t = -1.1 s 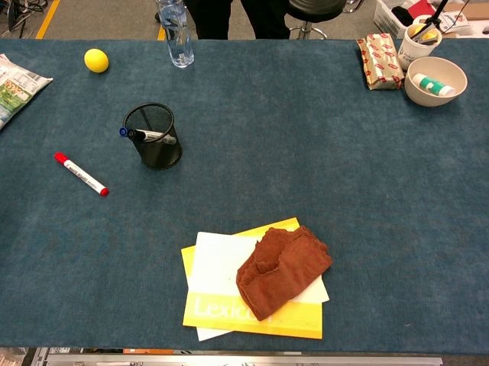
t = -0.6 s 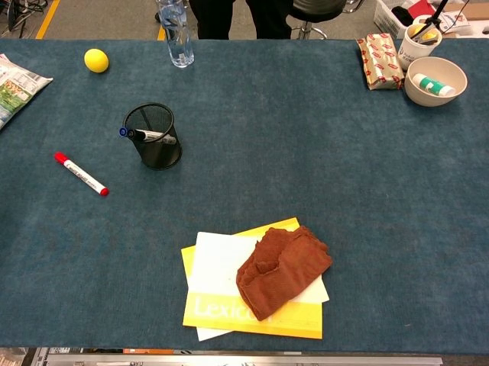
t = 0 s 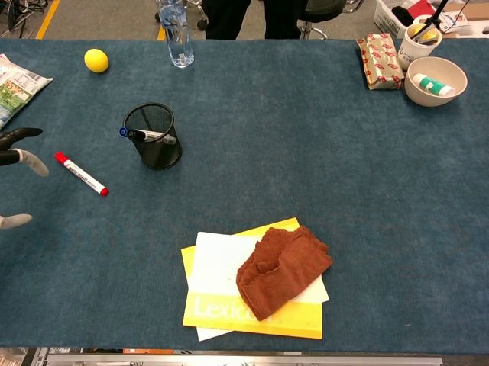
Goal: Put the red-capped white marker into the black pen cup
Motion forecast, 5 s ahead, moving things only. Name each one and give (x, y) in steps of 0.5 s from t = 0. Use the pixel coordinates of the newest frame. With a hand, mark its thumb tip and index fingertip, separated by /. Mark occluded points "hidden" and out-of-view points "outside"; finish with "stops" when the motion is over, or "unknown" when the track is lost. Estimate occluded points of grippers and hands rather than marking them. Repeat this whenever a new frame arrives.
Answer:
red-capped white marker: (81, 174) (81, 174) (81, 174) (81, 174) (81, 174) (81, 174) (81, 174) (79, 176) (77, 178) (79, 175) (85, 159)
five-fingered robot hand: (31, 218)/(47, 174) (61, 208)/(78, 174) (78, 202)/(96, 175) (89, 198)/(108, 174) (89, 195)/(108, 173) (88, 194)/(105, 175) (87, 196)/(100, 178) (87, 196)/(97, 183) (87, 194)/(95, 185) (89, 189)/(96, 179) (92, 169)/(98, 158)

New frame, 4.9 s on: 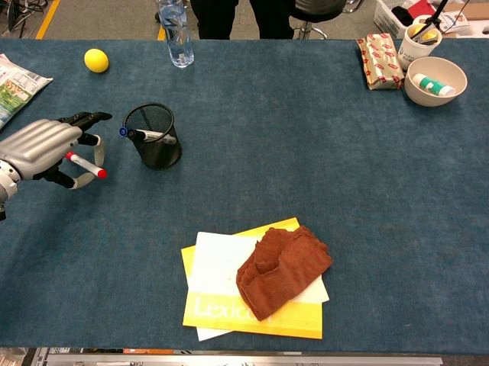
red-capped white marker: (86, 165) (82, 135) (82, 106) (95, 79) (96, 69) (112, 84) (127, 82) (144, 84) (155, 96) (161, 118) (159, 133)
five-fingered robot hand: (93, 175)/(99, 165) (89, 144)/(93, 133) (89, 115)/(92, 102) (101, 86)/(102, 71) (102, 72)/(102, 56) (115, 81)/(114, 65) (130, 77)/(128, 61) (145, 77)/(143, 61) (154, 87)/(153, 70) (151, 98)/(155, 77) (141, 101)/(145, 66)

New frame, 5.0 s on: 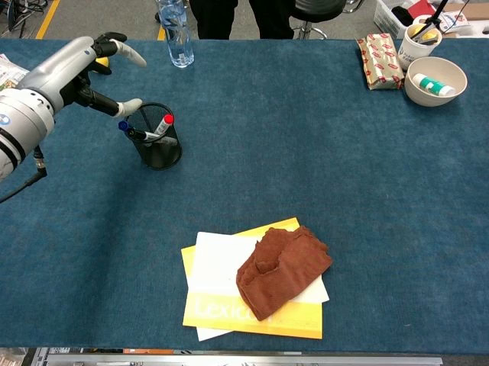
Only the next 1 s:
five-fingered robot hand: (141, 101)/(145, 66) (96, 93)/(117, 52) (35, 144)/(57, 115)

